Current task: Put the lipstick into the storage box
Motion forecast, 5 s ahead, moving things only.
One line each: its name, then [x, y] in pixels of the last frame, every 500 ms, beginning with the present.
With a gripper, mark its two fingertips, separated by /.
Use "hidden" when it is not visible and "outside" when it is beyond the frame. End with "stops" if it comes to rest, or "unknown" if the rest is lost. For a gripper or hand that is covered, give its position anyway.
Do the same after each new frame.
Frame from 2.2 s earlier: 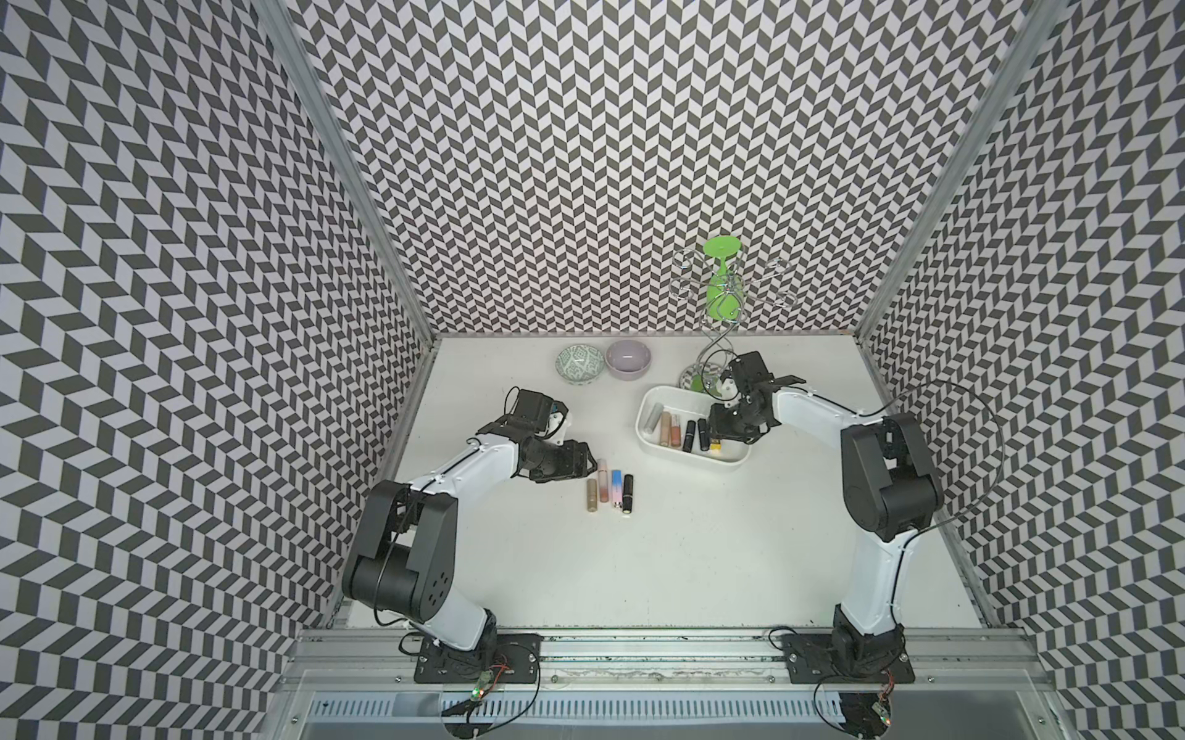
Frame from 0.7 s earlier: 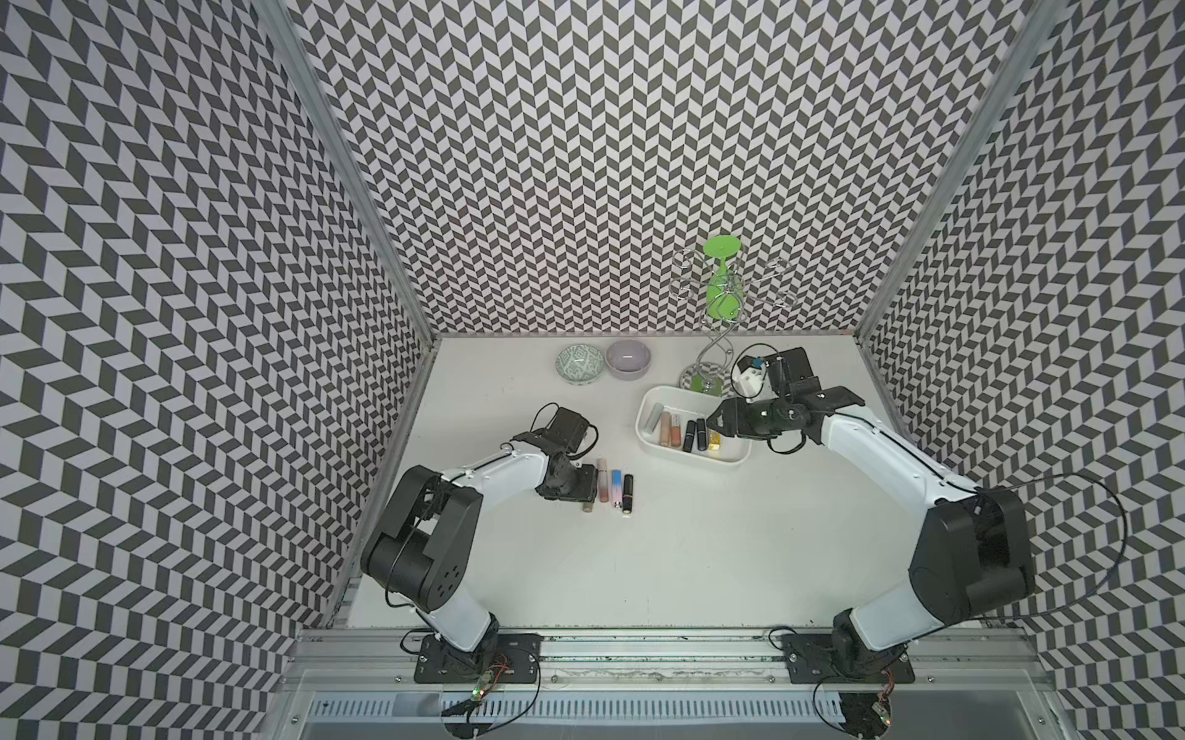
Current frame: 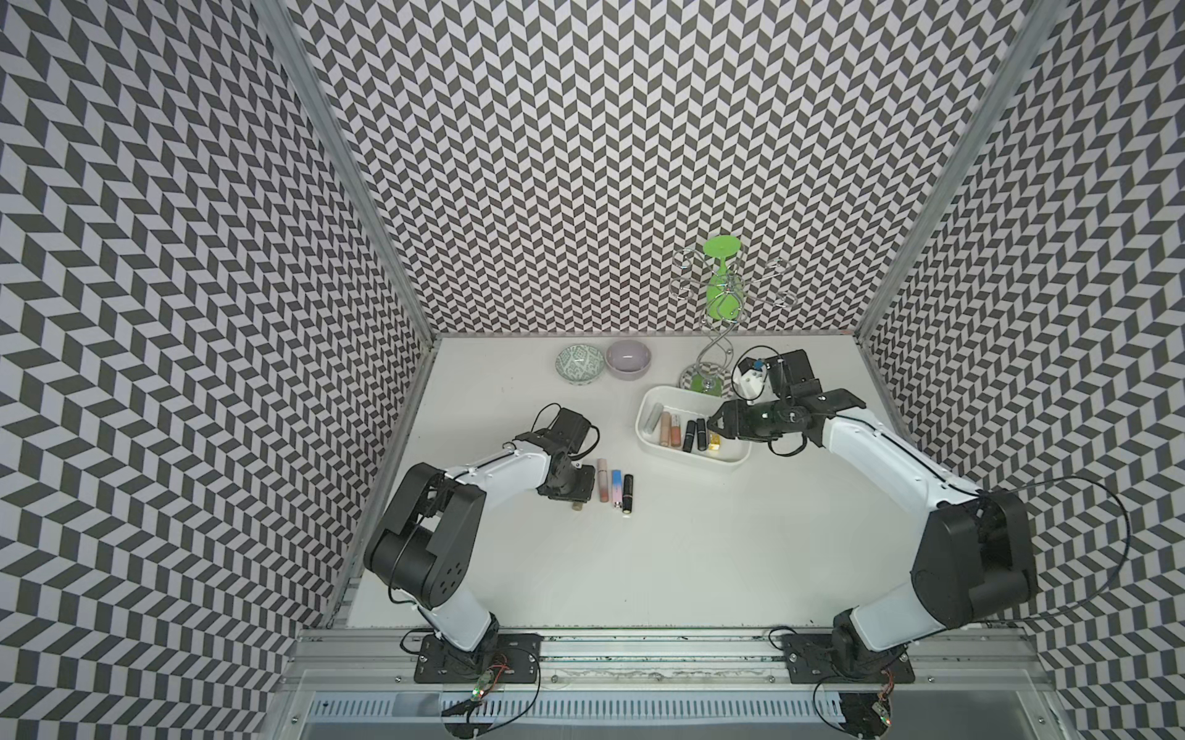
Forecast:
gold lipstick tube: [580, 492] [581, 492] [578, 492] [598, 461] [629, 434] [646, 420] [648, 420] [648, 420] [647, 420] [680, 417] [710, 418]
robot's left gripper: [573, 493]/[588, 495] [575, 483]/[590, 485] [576, 483]/[586, 484] [601, 449]/[609, 448] [644, 408]/[649, 405] [651, 404]/[655, 401] [653, 405]/[657, 402] [653, 406]/[657, 403] [649, 408]/[661, 399] [621, 409]/[648, 397] [586, 452]/[623, 446]
robot's right gripper: [707, 425]/[726, 427] [707, 425]/[726, 427] [707, 427]/[726, 430] [694, 416]/[708, 417] [663, 441]/[670, 439] [653, 438]/[658, 437] [642, 433]/[647, 432] [639, 420]/[644, 421] [638, 419]/[640, 420] [660, 419]/[666, 420] [705, 428]/[714, 428]

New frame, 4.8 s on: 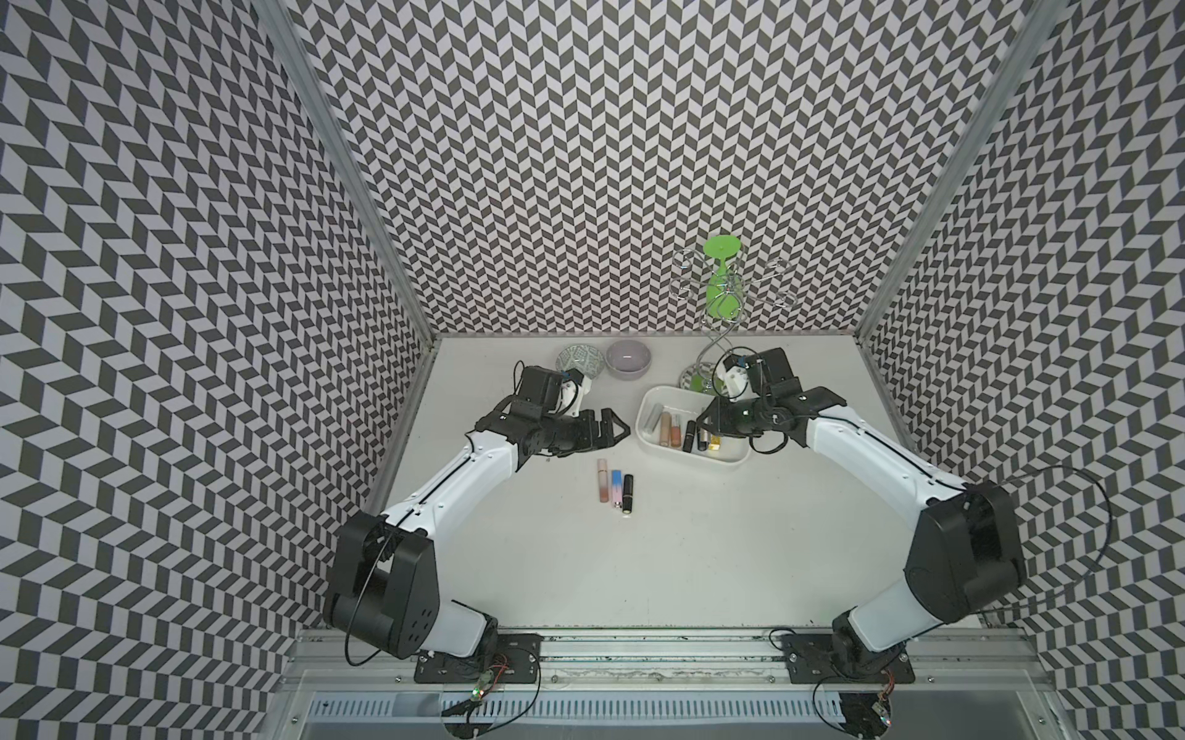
gold lipstick tube: [705, 414] [717, 424] [724, 430] [724, 433] [724, 435] [726, 435] [726, 435] hidden hidden hidden hidden
robot's left gripper: [594, 439]/[630, 431] [582, 455]/[620, 451] [581, 463]/[619, 461] [580, 466]/[619, 465] [581, 468]/[619, 466] [577, 476]/[612, 474] [567, 480]/[607, 481] [570, 483]/[607, 482] [575, 477]/[607, 479] [579, 474]/[605, 479] [582, 474]/[593, 476]
robot's right gripper: [697, 422]/[705, 423] [714, 420]/[724, 421] [725, 427]/[734, 427] [720, 431]/[731, 432] [715, 428]/[731, 430] [711, 411]/[726, 414] [707, 424]/[722, 426] [706, 430]/[720, 431] stops

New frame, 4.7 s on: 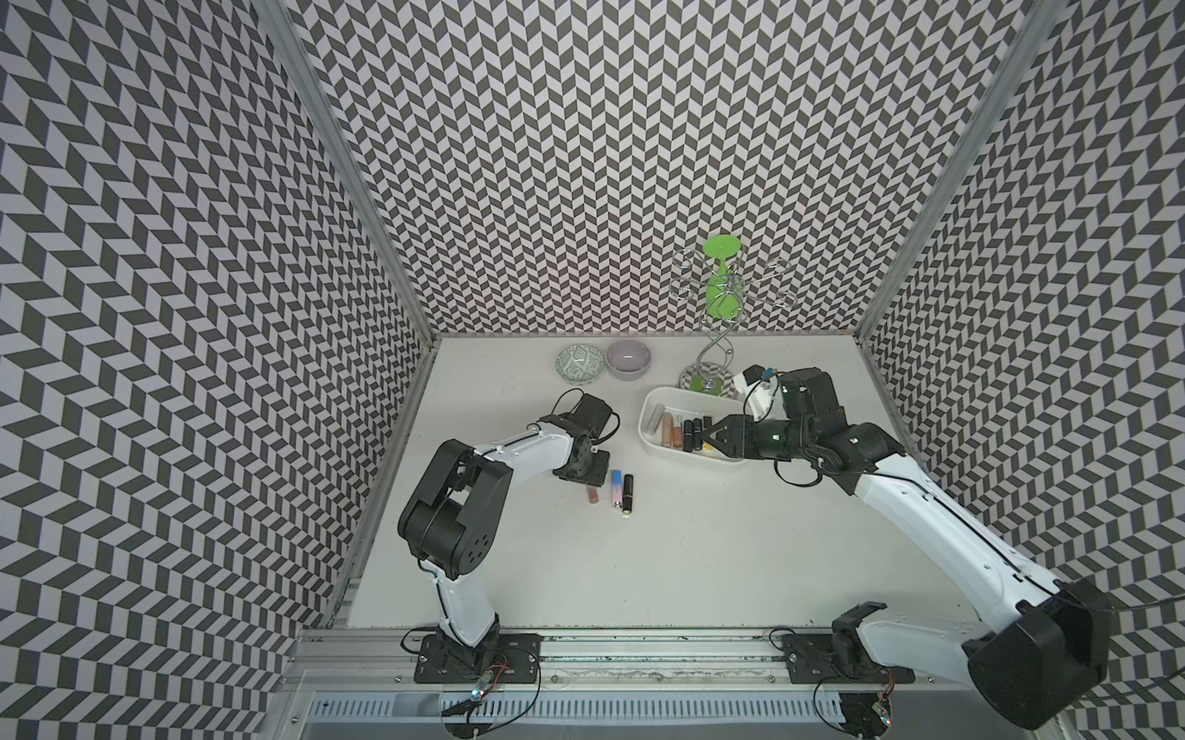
pink lip gloss tube: [592, 481] [605, 459] [617, 437] [629, 414] [638, 415] [642, 417] [643, 418] [651, 414] [687, 400] [716, 418] [724, 430]
robot's left gripper: [580, 474]/[599, 478] [584, 474]/[593, 476] [603, 432]/[611, 431] [634, 401]/[637, 399] [645, 403]/[647, 401] [649, 406]/[651, 404] [648, 406]/[651, 404] [642, 408]/[653, 402] [625, 411]/[646, 404] [609, 438]/[638, 434] [607, 453]/[637, 449]
robot's right gripper: [702, 436]/[715, 438] [701, 436]/[715, 437] [691, 428]/[705, 430] [675, 420]/[681, 421] [639, 427]/[646, 428] [628, 425]/[634, 425] [624, 425]/[629, 425] [626, 424]/[629, 425] [677, 406]/[683, 407] [718, 428]/[727, 430] [718, 440]/[726, 442]

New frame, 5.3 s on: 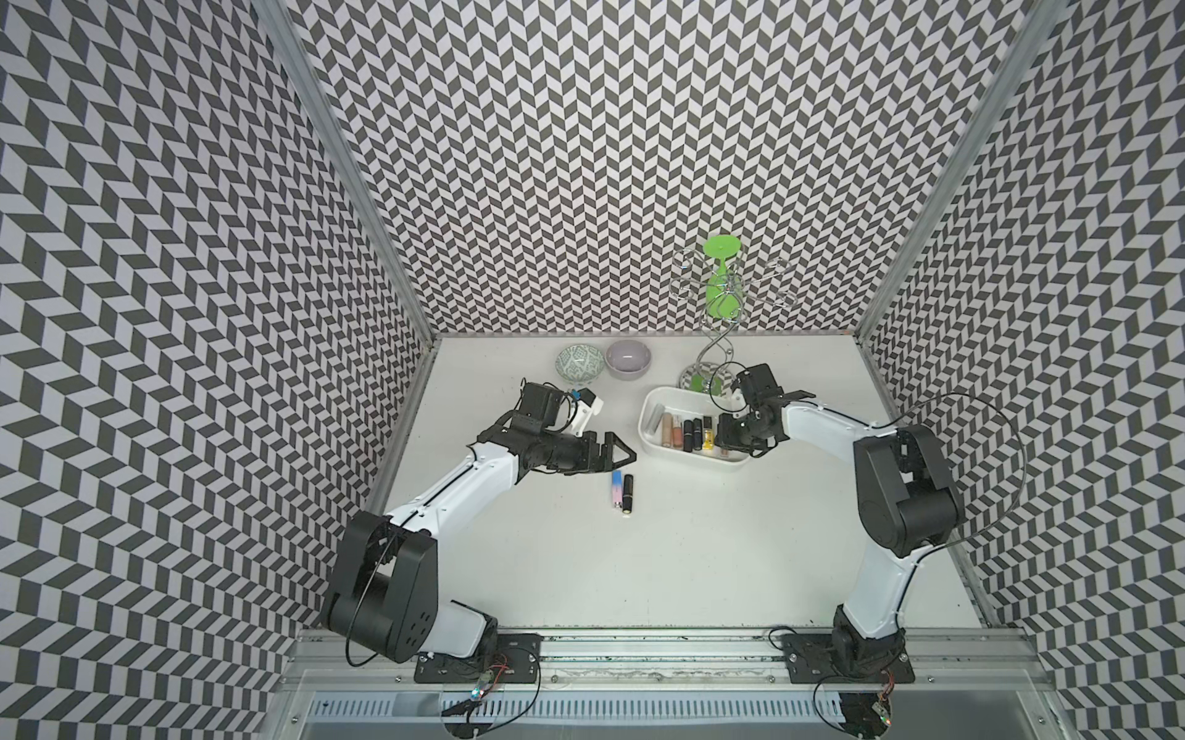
blue and pink lipstick: [617, 488] [617, 488] [617, 488] [617, 488] [617, 488] [615, 488] [610, 488] [605, 488] [605, 488] [610, 476] [608, 433]
robot's left gripper: [605, 462]/[636, 458] [604, 467]/[635, 463] [594, 473]/[628, 470] [575, 477]/[615, 478] [588, 472]/[625, 480] [594, 475]/[623, 483] [598, 478]/[617, 483] [597, 485]/[613, 490] [604, 483]/[614, 487] [616, 476]/[626, 478] [610, 426]/[616, 424]
robot's right gripper: [716, 442]/[725, 443] [711, 438]/[724, 440] [712, 423]/[725, 426] [717, 416]/[730, 419] [723, 422]/[736, 425] [724, 425]/[737, 428] [723, 426]/[736, 428] [723, 427]/[735, 429] [725, 433]/[738, 435] [721, 436]/[732, 438] [686, 438]/[692, 440]

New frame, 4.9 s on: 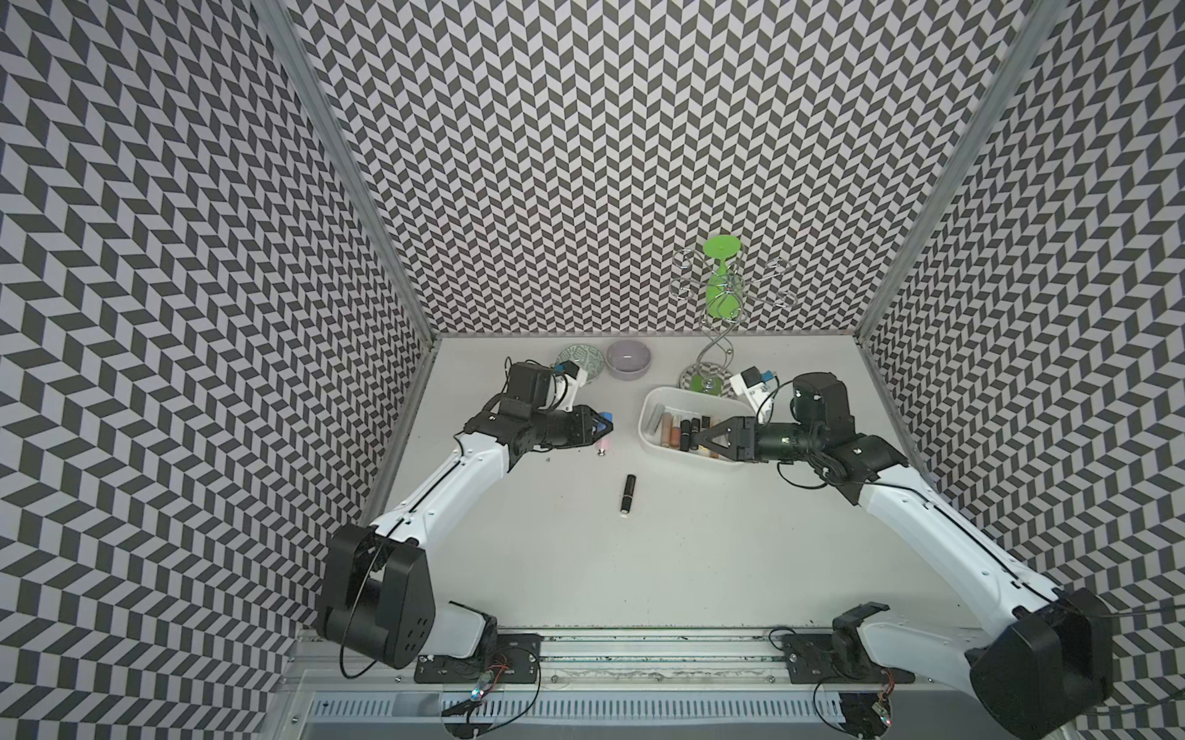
blue and pink lipstick: [604, 435] [623, 424] [639, 416] [641, 416] [643, 416] [641, 411] [665, 411] [715, 416] [722, 427] stops
robot's left gripper: [605, 429]/[613, 428] [629, 405]/[632, 403] [644, 405]/[645, 404] [649, 407]/[650, 406] [649, 407]/[650, 406] [644, 404]/[648, 402] [613, 399]/[630, 395] [584, 445]/[609, 442] [587, 470]/[614, 471] [587, 475]/[614, 476] [593, 483]/[620, 487]
robot's right gripper: [695, 438]/[702, 440] [663, 440]/[665, 439] [649, 435]/[647, 435] [638, 434]/[636, 434] [635, 430]/[634, 430] [633, 423]/[634, 424] [658, 418]/[664, 419] [711, 427]/[720, 428] [722, 431]/[732, 431] stops

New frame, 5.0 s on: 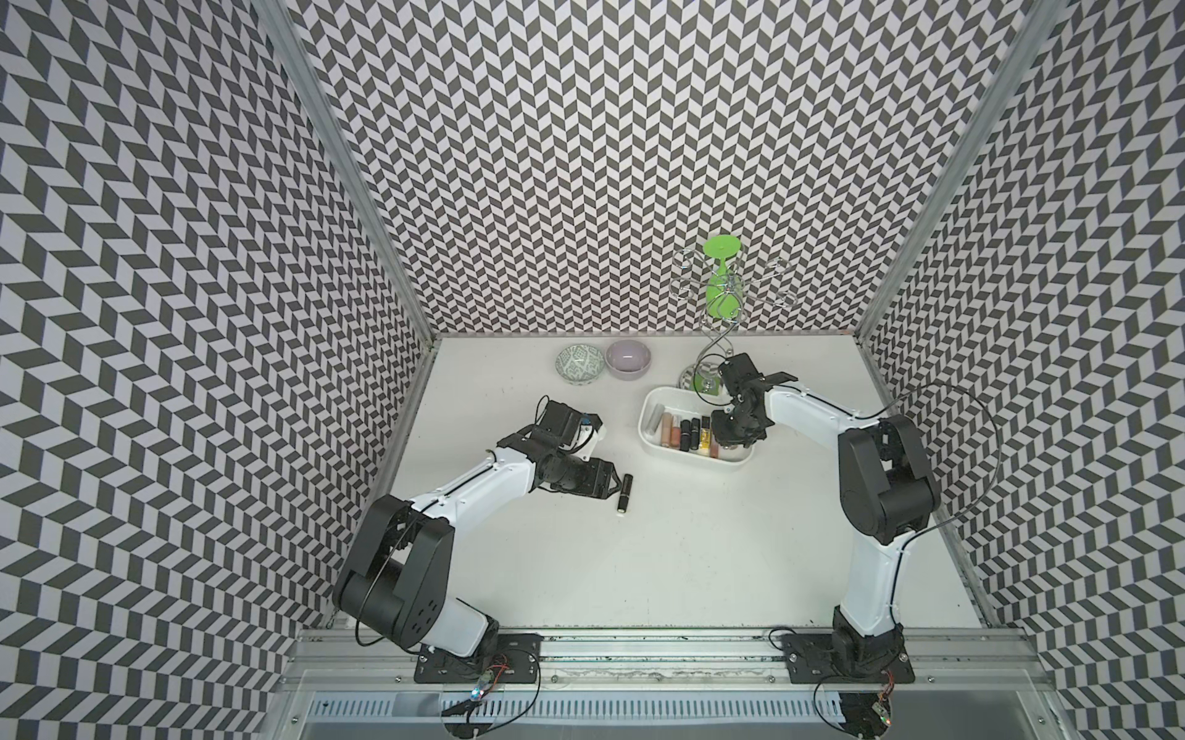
black lipstick: [624, 492] [624, 492] [624, 492] [624, 492] [624, 492] [623, 492] [619, 489] [623, 461] [627, 434] [631, 419] [633, 420]
robot's left gripper: [593, 483]/[620, 487] [593, 486]/[620, 489] [592, 485]/[619, 490] [595, 486]/[623, 490] [608, 483]/[635, 493] [614, 480]/[633, 489] [621, 479]/[629, 483] [611, 436]/[619, 437] [629, 412]/[633, 409] [639, 401]/[642, 399] [641, 402]/[643, 399]
robot's right gripper: [720, 439]/[733, 439] [715, 439]/[732, 438] [707, 436]/[724, 437] [705, 408]/[726, 410] [694, 443]/[715, 444] [699, 445]/[719, 445] [698, 446]/[718, 447] [696, 432]/[713, 434] [679, 422]/[685, 423] [649, 436]/[653, 435] [632, 430]/[637, 428]

